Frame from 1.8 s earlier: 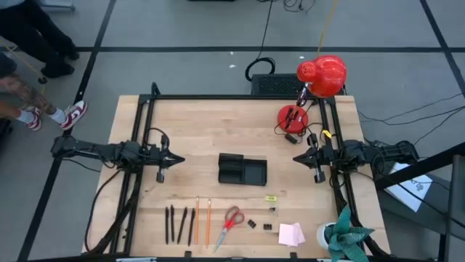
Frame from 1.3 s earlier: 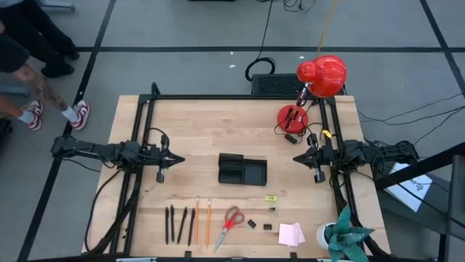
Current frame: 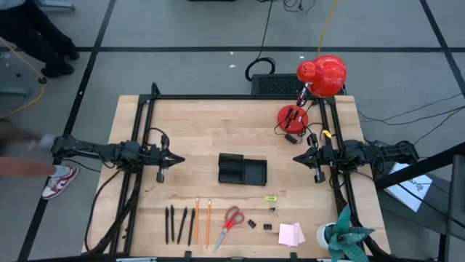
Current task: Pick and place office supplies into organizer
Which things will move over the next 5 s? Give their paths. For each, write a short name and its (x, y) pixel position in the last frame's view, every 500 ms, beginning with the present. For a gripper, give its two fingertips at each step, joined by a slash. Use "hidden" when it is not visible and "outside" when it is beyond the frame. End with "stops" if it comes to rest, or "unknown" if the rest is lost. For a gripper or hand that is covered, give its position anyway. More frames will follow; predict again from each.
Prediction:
robot's left gripper: (185, 159)/(185, 161) (185, 159)/(185, 161) (185, 159)/(185, 161) (185, 159)/(185, 161) (185, 159)/(185, 161) (185, 159)/(185, 161) (185, 159)/(185, 161) (185, 159)/(185, 161) (181, 146)/(182, 148) stops
robot's right gripper: (294, 158)/(294, 158) (294, 158)/(294, 158) (294, 158)/(294, 158) (294, 158)/(294, 158) (294, 158)/(294, 158) (294, 158)/(294, 158) (294, 158)/(294, 158) (294, 158)/(294, 158) (294, 158)/(294, 158) (292, 156)/(292, 155) (280, 171)/(280, 169)

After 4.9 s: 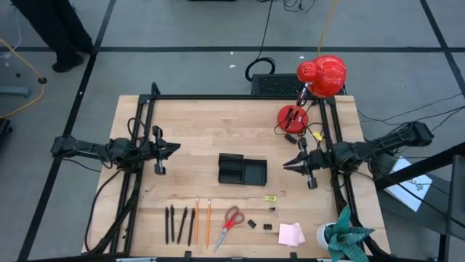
robot's right gripper: (283, 167)/(283, 166) (269, 184)/(269, 182) (273, 206)/(273, 195) (279, 212)/(279, 200) (280, 209)/(279, 199) (278, 210)/(277, 200) (277, 210)/(276, 200) (276, 211)/(275, 202) (275, 211)/(274, 206) (275, 209)/(274, 208) (271, 203)/(271, 203)

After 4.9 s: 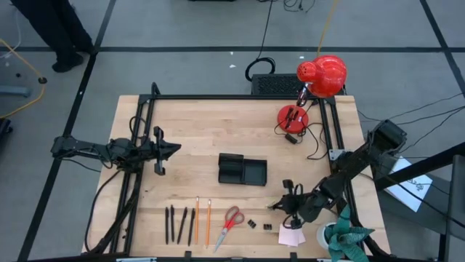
small black binder clip: (270, 209) (255, 196) (244, 187) (236, 181) (232, 179) stops
robot's right gripper: (273, 207)/(273, 207) (262, 195)/(262, 195) (240, 185)/(240, 185) (234, 175)/(234, 175) (237, 174)/(237, 174) (236, 173)/(237, 172) (238, 180)/(238, 175) (246, 216)/(245, 211) (258, 238)/(254, 227) (268, 236)/(265, 225) (267, 232)/(266, 222)

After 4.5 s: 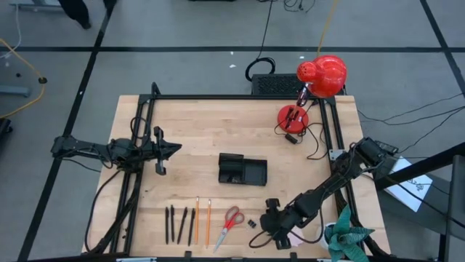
black binder clip: hidden hidden (267, 226) (262, 221) (254, 213) (246, 204) (236, 182) (234, 178) stops
robot's right gripper: (267, 235)/(265, 224) (268, 232)/(266, 221) (269, 232)/(268, 222) (268, 229)/(268, 226) (267, 226)/(267, 226) (252, 204)/(252, 204) (237, 180)/(237, 180) (234, 175)/(234, 175) stops

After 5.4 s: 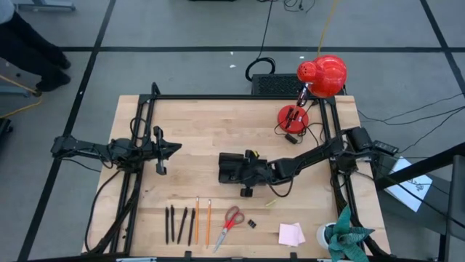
robot's right gripper: (234, 172)/(235, 169) (239, 199)/(238, 194) (247, 224)/(245, 218) (251, 231)/(248, 221) (251, 228)/(250, 219) (251, 224)/(250, 218) (252, 226)/(250, 221) (252, 228)/(250, 223) (250, 228)/(247, 221) stops

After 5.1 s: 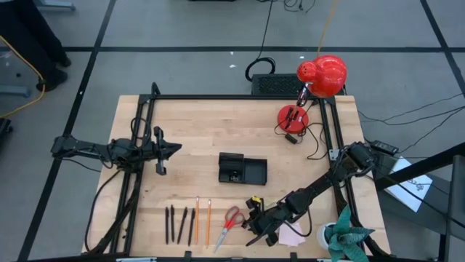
black binder clip: (245, 225) (246, 226) (245, 225) (241, 208) (236, 187) (232, 177) stops
robot's right gripper: (248, 230)/(245, 224) (247, 229)/(244, 224) (245, 227)/(245, 226) (246, 214)/(246, 214) (233, 183)/(233, 183) (232, 175)/(232, 175) (236, 175)/(236, 175) (235, 174)/(235, 174) (235, 176)/(236, 172) (237, 185)/(237, 180) (260, 216)/(258, 212)

